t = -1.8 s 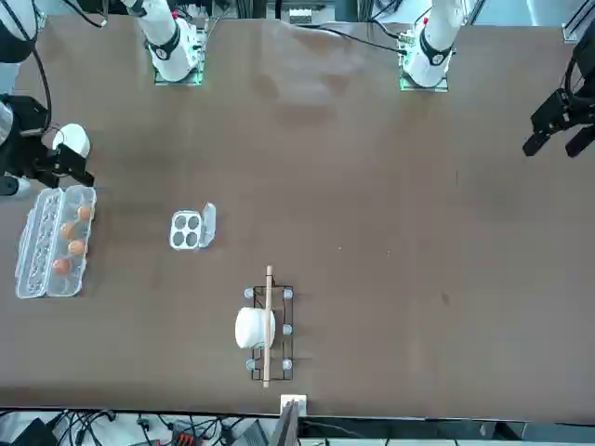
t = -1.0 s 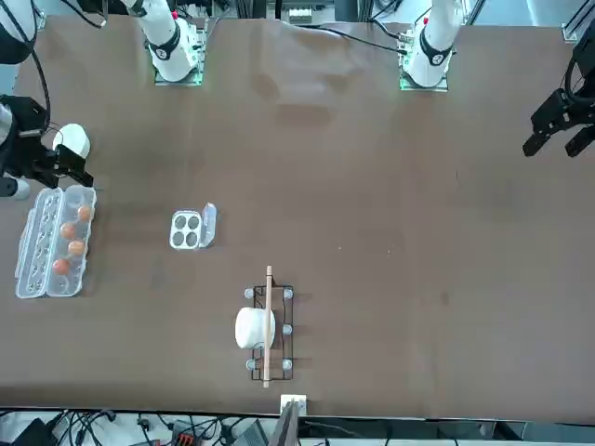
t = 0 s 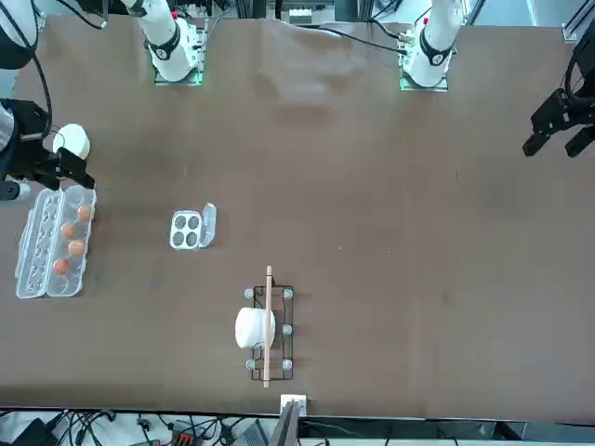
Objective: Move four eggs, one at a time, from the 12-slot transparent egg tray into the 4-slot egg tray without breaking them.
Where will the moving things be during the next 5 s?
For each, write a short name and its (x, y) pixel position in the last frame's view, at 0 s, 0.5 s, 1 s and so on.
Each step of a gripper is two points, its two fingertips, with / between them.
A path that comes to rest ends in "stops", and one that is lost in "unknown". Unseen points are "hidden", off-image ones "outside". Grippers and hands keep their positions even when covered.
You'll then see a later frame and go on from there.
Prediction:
left gripper: (93, 186)/(57, 188) (97, 179)/(61, 184) (95, 169)/(62, 182) (93, 159)/(63, 180) (95, 151)/(67, 177) (92, 151)/(68, 179) (90, 158)/(69, 187) (87, 164)/(67, 192) (85, 170)/(66, 198) (81, 182)/(65, 210) (79, 191)/(65, 220)

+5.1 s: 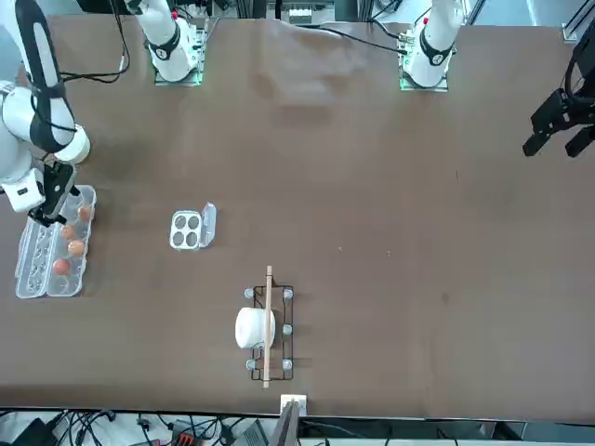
left gripper: (78, 193)/(65, 222) (80, 195)/(68, 224) (81, 198)/(71, 226) (83, 199)/(74, 227) (86, 199)/(76, 227) (88, 200)/(79, 227) stops

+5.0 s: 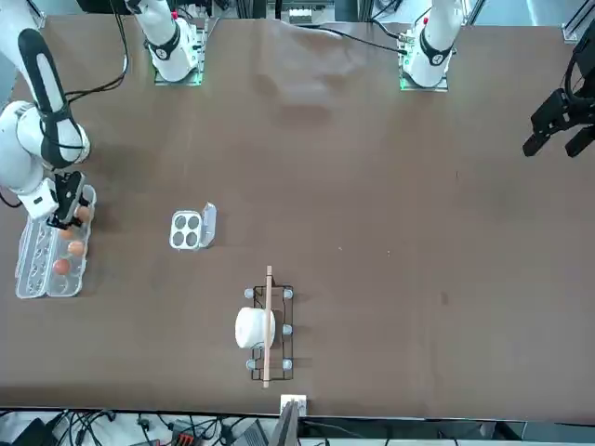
brown egg: (82, 214) (75, 211) (66, 205) (67, 208) (84, 204) (113, 206) (148, 204) (173, 205) (179, 210) (185, 214) (191, 218)
left gripper: (88, 204)/(81, 224) (81, 201)/(73, 221) (72, 195)/(62, 216) (73, 198)/(62, 219) (91, 194)/(78, 216) (122, 197)/(107, 216) (158, 197)/(142, 215) (183, 200)/(167, 216) (189, 204)/(173, 219) (195, 208)/(179, 222) (200, 212)/(184, 226)

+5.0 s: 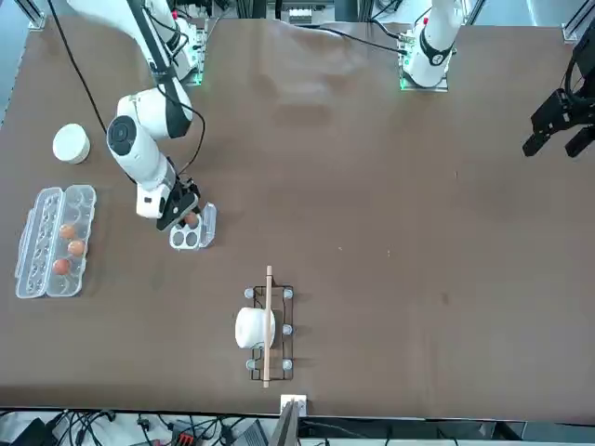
left gripper: (200, 212)/(184, 226) (200, 214)/(185, 228) (198, 216)/(183, 229) (199, 216)/(184, 229) (193, 214)/(176, 229) (180, 210)/(160, 228) (166, 206)/(144, 227) (122, 217)/(102, 242) (92, 221)/(73, 249) (78, 215)/(63, 245) (72, 212)/(60, 243)

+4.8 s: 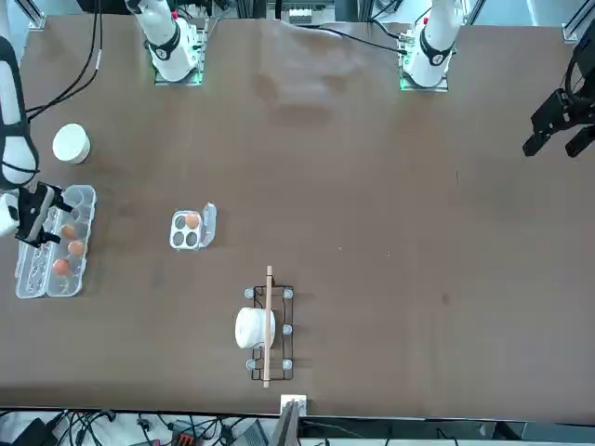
left gripper: (73, 210)/(59, 241) (72, 214)/(61, 244) (70, 221)/(59, 252) (74, 231)/(64, 262) (81, 235)/(73, 265) (85, 234)/(77, 264) (86, 234)/(79, 263) (85, 236)/(79, 262) (84, 237)/(78, 260) (84, 238)/(78, 259) (79, 238)/(73, 259)

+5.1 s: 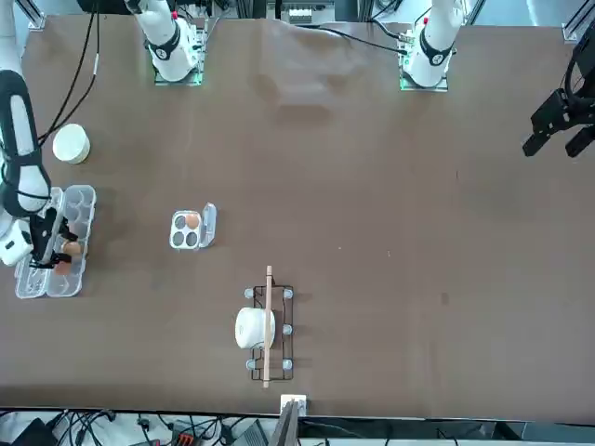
brown egg: (72, 249) (63, 243) (59, 237) (86, 235) (121, 231) (152, 229) (176, 230) (185, 233) stops
left gripper: (77, 238)/(72, 259) (69, 231)/(62, 254) (66, 226)/(58, 249) (94, 224)/(84, 247) (131, 222)/(118, 243) (163, 221)/(148, 239) (187, 224)/(172, 239) (196, 226)/(180, 240) stops

